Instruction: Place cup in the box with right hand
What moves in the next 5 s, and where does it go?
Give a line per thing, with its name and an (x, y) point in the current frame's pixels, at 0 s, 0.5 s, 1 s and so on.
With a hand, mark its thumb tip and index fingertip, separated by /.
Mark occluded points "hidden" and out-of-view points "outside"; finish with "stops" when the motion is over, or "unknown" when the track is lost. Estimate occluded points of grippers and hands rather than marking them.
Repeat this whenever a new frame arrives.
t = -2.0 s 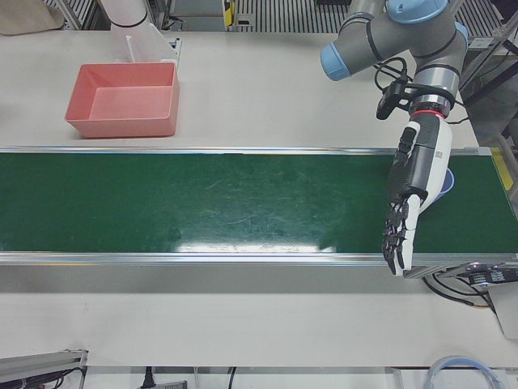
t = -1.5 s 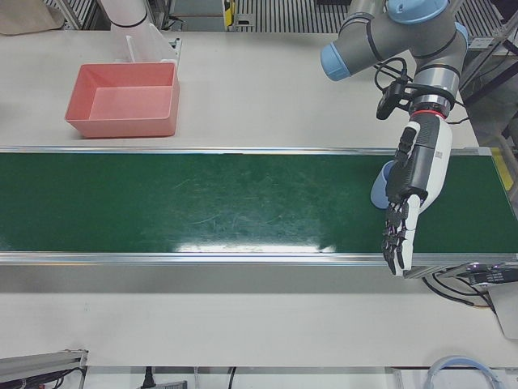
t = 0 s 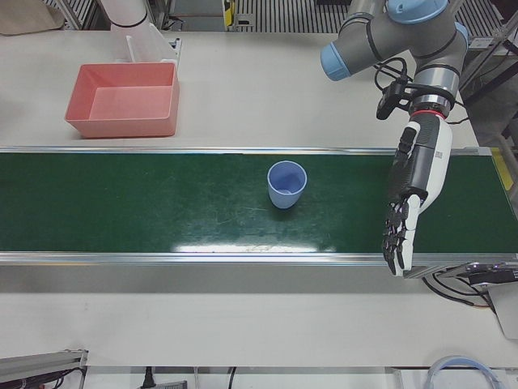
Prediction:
blue plastic cup: (287, 184) (252, 184) (212, 184) (176, 183) (140, 183) (104, 183) (69, 182) (34, 182) (14, 182) (0, 182) hidden

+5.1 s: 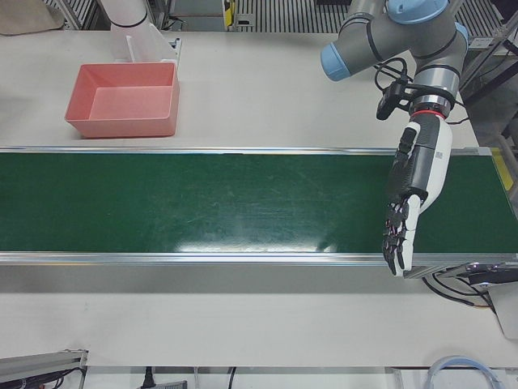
blue plastic cup: hidden hidden hidden hidden hidden (47, 61) (77, 79) (107, 97) (127, 100) (140, 93) (152, 86)
left robot hand: outside outside outside outside outside (55, 33)/(66, 67) (62, 25)/(72, 69) (68, 17)/(78, 71) outside outside outside

